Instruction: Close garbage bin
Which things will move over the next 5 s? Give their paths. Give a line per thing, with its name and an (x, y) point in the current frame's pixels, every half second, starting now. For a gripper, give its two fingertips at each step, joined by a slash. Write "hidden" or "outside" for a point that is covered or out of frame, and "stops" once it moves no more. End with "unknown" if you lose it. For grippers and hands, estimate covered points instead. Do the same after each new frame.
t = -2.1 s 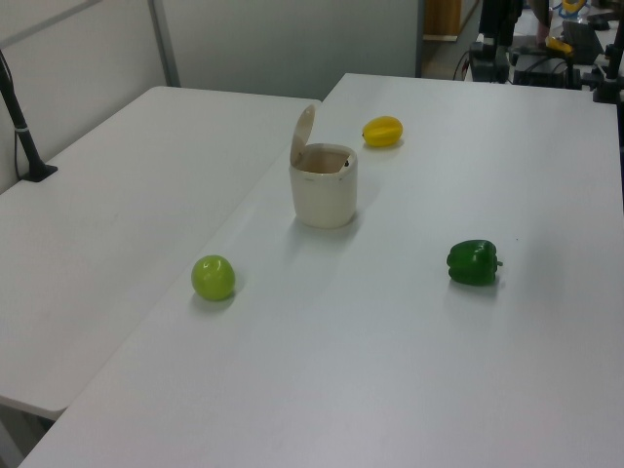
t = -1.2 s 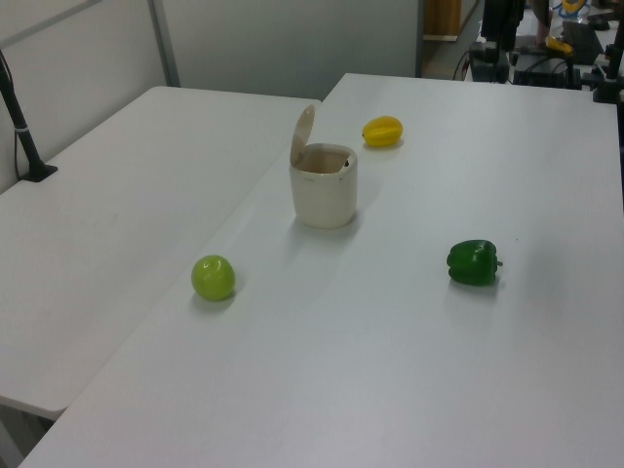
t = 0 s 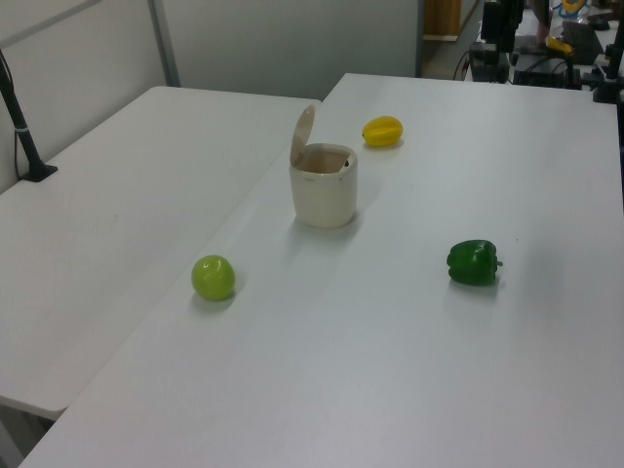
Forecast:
gripper: (507, 52)/(491, 64) (504, 57)/(493, 66) (497, 69)/(496, 70) (466, 80)/(465, 80) (413, 81)/(412, 81) (391, 65)/(390, 65) (352, 69)/(351, 69) (327, 65)/(327, 65) (313, 79)/(313, 79) (304, 83)/(304, 83) (302, 90)/(302, 90)

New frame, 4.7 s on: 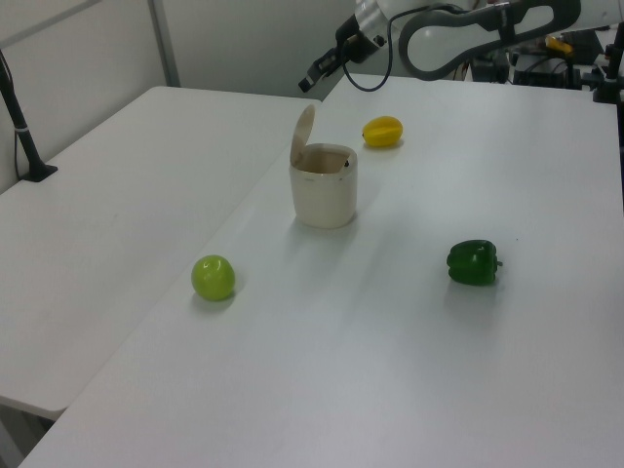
gripper: (303, 87)/(303, 87) (302, 91)/(302, 91) (302, 93)/(302, 93) (302, 95)/(302, 95) (302, 98)/(302, 98) (307, 110)/(307, 110) (321, 130)/(320, 131) (332, 146)/(332, 146) (337, 156)/(337, 156) stops

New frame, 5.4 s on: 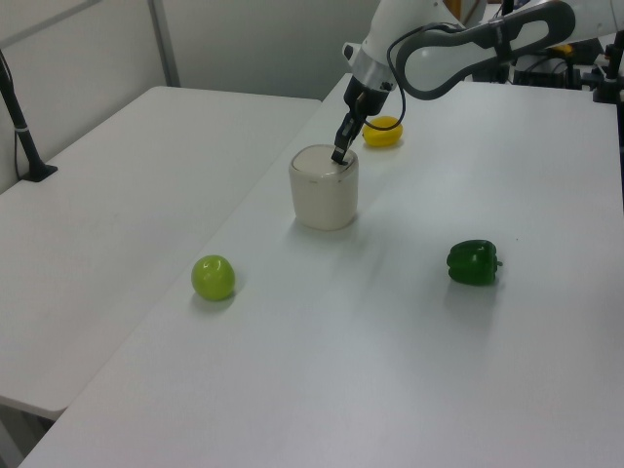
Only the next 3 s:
gripper: (336, 160)/(336, 160) (336, 150)/(336, 150) (367, 131)/(363, 135) (417, 126)/(400, 139) (458, 97)/(440, 112) (485, 73)/(466, 86) (493, 68)/(474, 81)

